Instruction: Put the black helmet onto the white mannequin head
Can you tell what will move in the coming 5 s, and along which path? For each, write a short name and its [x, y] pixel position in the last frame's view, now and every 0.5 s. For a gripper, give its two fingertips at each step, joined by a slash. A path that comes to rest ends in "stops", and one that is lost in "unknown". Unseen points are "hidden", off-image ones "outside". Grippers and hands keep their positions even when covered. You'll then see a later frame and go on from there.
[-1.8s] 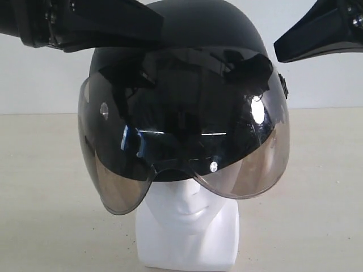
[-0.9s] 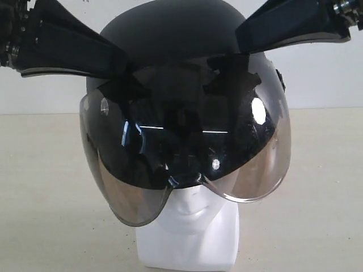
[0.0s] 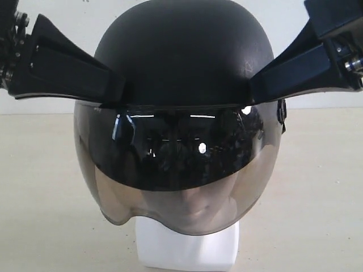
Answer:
black helmet with visor: [180, 114] [182, 115] [180, 115] [181, 116] [182, 117] [186, 117] [193, 116] [193, 116] [188, 117] stops
robot's left gripper: [94, 67]/[96, 66] [96, 86]/[97, 85] [95, 130]/[97, 129] [90, 116]/[91, 116] [10, 59]/[12, 59] [57, 86]/[59, 86] [75, 78]/[77, 78] [72, 56]/[74, 56] [32, 73]/[34, 74] [56, 78]/[58, 78] [67, 92]/[69, 92]
robot's right gripper: [249, 95]/[249, 95] [252, 106]/[252, 106] [255, 141]/[255, 141] [258, 140]/[258, 140] [307, 96]/[307, 96] [290, 95]/[290, 95] [283, 99]/[284, 99] [278, 95]/[278, 95] [300, 83]/[300, 83] [288, 112]/[289, 112] [288, 106]/[288, 106]

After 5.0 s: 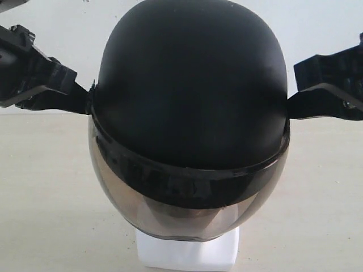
black helmet with visor: [190, 117] [189, 117] [188, 117] [191, 116] [196, 116] [199, 116] [199, 115] [193, 116] [185, 118] stops
robot's left gripper: [67, 92]/[69, 92] [66, 93]/[68, 93] [42, 46]/[44, 46] [68, 56]/[70, 55] [72, 67]/[74, 66] [76, 69]/[77, 69] [76, 68]/[78, 68] [70, 59]/[72, 58] [61, 47]/[63, 47] [56, 54]/[58, 54] [42, 42]/[44, 41]
robot's right gripper: [288, 106]/[288, 106] [286, 106]/[286, 106] [314, 100]/[314, 100] [314, 100]/[314, 100] [314, 100]/[314, 100] [314, 100]/[314, 100] [314, 100]/[314, 100] [313, 101]/[313, 101] [312, 102]/[312, 102] [311, 100]/[311, 100] [301, 82]/[301, 82]

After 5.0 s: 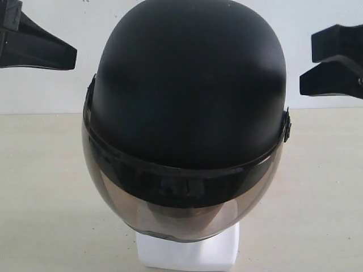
black helmet with visor: [185, 118] [184, 117] [180, 118] [180, 118] [182, 117] [182, 117] [182, 117] [181, 117] [178, 114] [178, 112] [181, 115]
robot's left gripper: [42, 42]/[44, 41] [67, 65]/[69, 64] [62, 57]/[64, 57] [59, 54]/[61, 54] [54, 58]/[56, 57] [34, 54]/[36, 53] [33, 53]/[35, 52] [38, 55]/[40, 55] [53, 73]/[55, 73] [53, 81]/[55, 80] [46, 77]/[48, 77]
robot's right gripper: [301, 82]/[301, 82] [276, 58]/[276, 58] [273, 57]/[274, 57] [273, 59]/[273, 59] [273, 57]/[273, 57] [303, 48]/[304, 48] [301, 106]/[302, 106] [297, 102]/[297, 102] [283, 104]/[283, 104] [281, 101]/[281, 101] [287, 97]/[287, 97]

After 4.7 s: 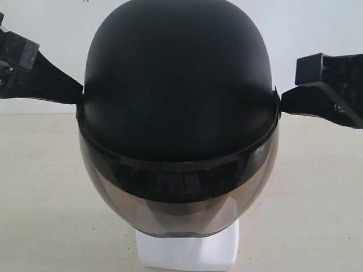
black helmet with visor: [178, 112] [184, 117] stops
robot's left gripper: [52, 79]/[54, 79] [27, 65]/[29, 65] outside outside outside stops
robot's right gripper: [281, 101]/[281, 101] [298, 92]/[298, 92] [353, 158]/[353, 158] [354, 162]/[354, 162] [354, 162]/[354, 162] [354, 162]/[354, 162] [354, 162]/[354, 162] [354, 163]/[354, 163] [354, 163]/[354, 163] outside outside

